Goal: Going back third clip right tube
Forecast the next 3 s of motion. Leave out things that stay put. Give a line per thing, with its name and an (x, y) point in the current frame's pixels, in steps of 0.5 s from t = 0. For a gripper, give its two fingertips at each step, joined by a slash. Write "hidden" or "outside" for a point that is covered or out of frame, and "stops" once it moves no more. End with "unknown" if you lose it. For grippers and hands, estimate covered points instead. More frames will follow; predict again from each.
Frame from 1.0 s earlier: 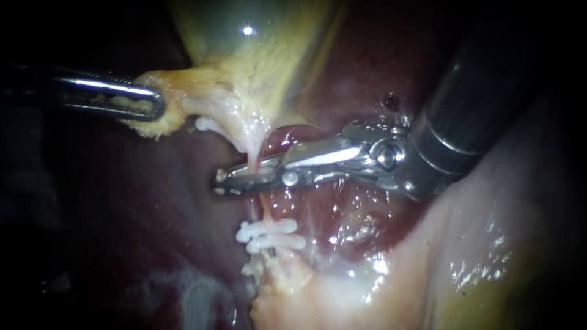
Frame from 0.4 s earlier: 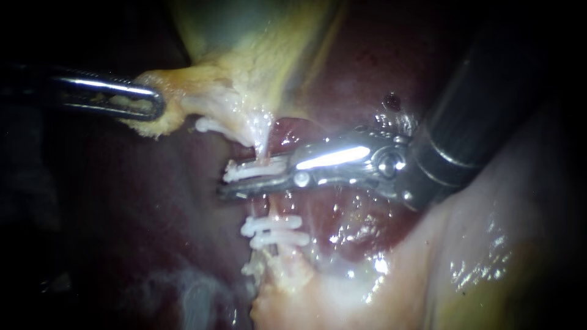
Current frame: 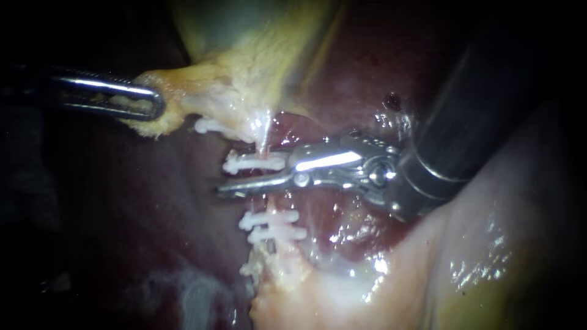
white surgical clip: (254, 163) (264, 159) (264, 159) (265, 159) (272, 161) (285, 163) (290, 163)
yellow-green gallbladder: (249, 55) (251, 57) (251, 57) (251, 57) (254, 58) (260, 61) (263, 62)
left gripper: (162, 101)/(160, 112) (162, 102)/(160, 113) (162, 102)/(160, 113) (162, 102)/(159, 113) (171, 102)/(168, 113) (199, 118)/(195, 128) (216, 129)/(212, 138)
right gripper: (229, 155)/(216, 192) (255, 135)/(247, 178) (283, 147)/(278, 196) (321, 150)/(321, 208) (333, 151)/(335, 210) stops

